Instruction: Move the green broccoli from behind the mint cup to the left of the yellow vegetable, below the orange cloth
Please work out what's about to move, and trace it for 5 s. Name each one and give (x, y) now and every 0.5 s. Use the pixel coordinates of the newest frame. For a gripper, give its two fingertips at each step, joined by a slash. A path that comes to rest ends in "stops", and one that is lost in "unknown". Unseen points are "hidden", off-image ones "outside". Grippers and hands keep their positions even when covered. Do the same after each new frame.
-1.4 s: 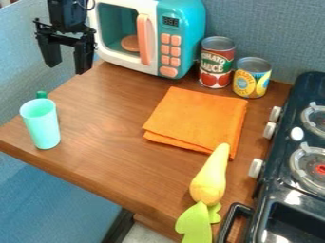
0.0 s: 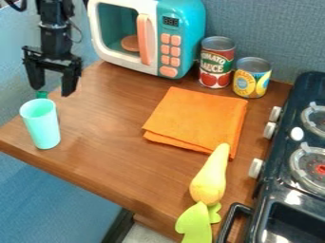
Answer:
green toy broccoli: (45, 109) (45, 109) (45, 109) (44, 108) (43, 107) (61, 111) (92, 119) (122, 126) (146, 145) (167, 161) (168, 163)
black robot gripper: (38, 89)/(67, 95) (34, 89)/(64, 96) (23, 90)/(54, 97) (28, 94)/(51, 99) (33, 99)/(49, 101) (53, 104)/(66, 107) (85, 111)/(97, 116) (116, 117)/(127, 125) (139, 136)/(150, 145) (161, 151)/(171, 161) (152, 143)/(165, 154)

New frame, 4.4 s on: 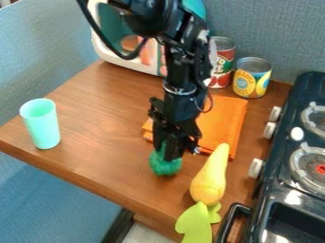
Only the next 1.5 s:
green toy broccoli: (166, 160) (169, 162) (165, 164) (162, 166)
black robot gripper: (160, 151)/(170, 160) (158, 148)/(170, 158) (128, 124)/(145, 136) (97, 100)/(121, 114)

